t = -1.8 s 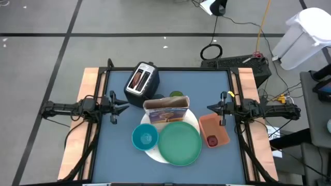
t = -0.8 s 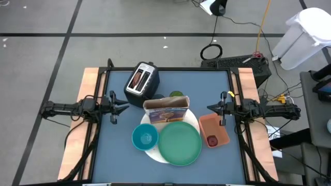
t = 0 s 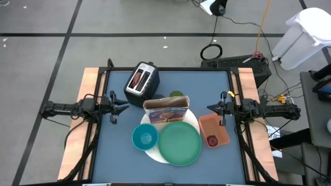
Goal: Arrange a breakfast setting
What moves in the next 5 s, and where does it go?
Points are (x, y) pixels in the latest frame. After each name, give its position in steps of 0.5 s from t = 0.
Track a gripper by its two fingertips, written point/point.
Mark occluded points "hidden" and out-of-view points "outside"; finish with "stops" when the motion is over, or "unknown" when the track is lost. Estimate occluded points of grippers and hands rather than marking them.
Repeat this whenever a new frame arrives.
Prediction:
robot's left gripper: (129, 103)/(129, 106) (129, 102)/(129, 106) (129, 99)/(129, 109) (127, 97)/(128, 109) (131, 98)/(132, 111) (134, 97)/(135, 110) (138, 97)/(140, 110) (148, 100)/(150, 113) (148, 99)/(151, 111) (149, 103)/(151, 117) (149, 105)/(151, 118)

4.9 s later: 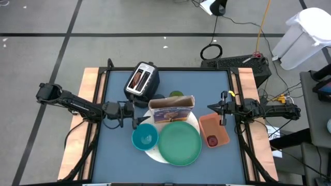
purple cereal box: (171, 109) (171, 109) (171, 109) (171, 106) (171, 105) (172, 99) (174, 94) (175, 90) (176, 89) (175, 88) (173, 88)
robot's left gripper: (149, 104)/(151, 117) (154, 105)/(156, 119) (162, 104)/(165, 117) (163, 106)/(164, 111) (164, 106)/(164, 107) (165, 102)/(165, 102) (167, 98)/(168, 98) (167, 94)/(167, 95) (167, 93)/(167, 94) (167, 93)/(167, 93) (164, 93)/(164, 93)
robot's right gripper: (207, 108)/(207, 108) (207, 108)/(207, 108) (207, 108)/(207, 108) (207, 108)/(207, 108) (207, 108)/(207, 108) (208, 106)/(208, 106) (211, 107)/(210, 99) (211, 110)/(208, 101) (202, 111)/(200, 101) (191, 111)/(190, 101) (180, 111)/(179, 100)

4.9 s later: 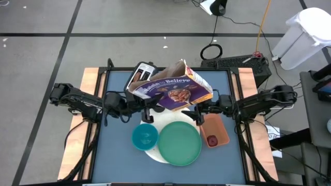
purple cereal box: (173, 87) (172, 89) (173, 91) (173, 92) (173, 93) (173, 94) (172, 96) (169, 97) (167, 106) (166, 121) (168, 122)
robot's left gripper: (164, 93)/(165, 93) (164, 96)/(164, 96) (164, 98)/(164, 99) (166, 99)/(166, 99) (166, 99)/(166, 102) (169, 103)/(169, 110) (163, 105)/(163, 112) (156, 110)/(156, 116) (137, 116)/(138, 121) (123, 114)/(125, 118) (123, 114)/(125, 117)
robot's right gripper: (182, 111)/(180, 100) (181, 110)/(179, 99) (185, 108)/(183, 96) (184, 107)/(183, 99) (184, 108)/(183, 101) (186, 108)/(185, 101) (187, 106)/(187, 99) (187, 105)/(187, 98) (185, 110)/(184, 104) (187, 121)/(185, 116) (190, 122)/(188, 116)

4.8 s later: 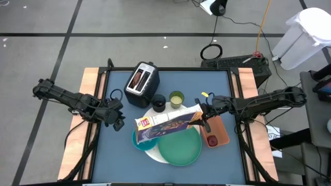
purple cereal box: (167, 123) (170, 119) (171, 116) (169, 118) (168, 120) (166, 122) stops
robot's right gripper: (188, 123)/(186, 118) (194, 120)/(192, 114) (194, 115)/(193, 109) (192, 118)/(191, 112) stops

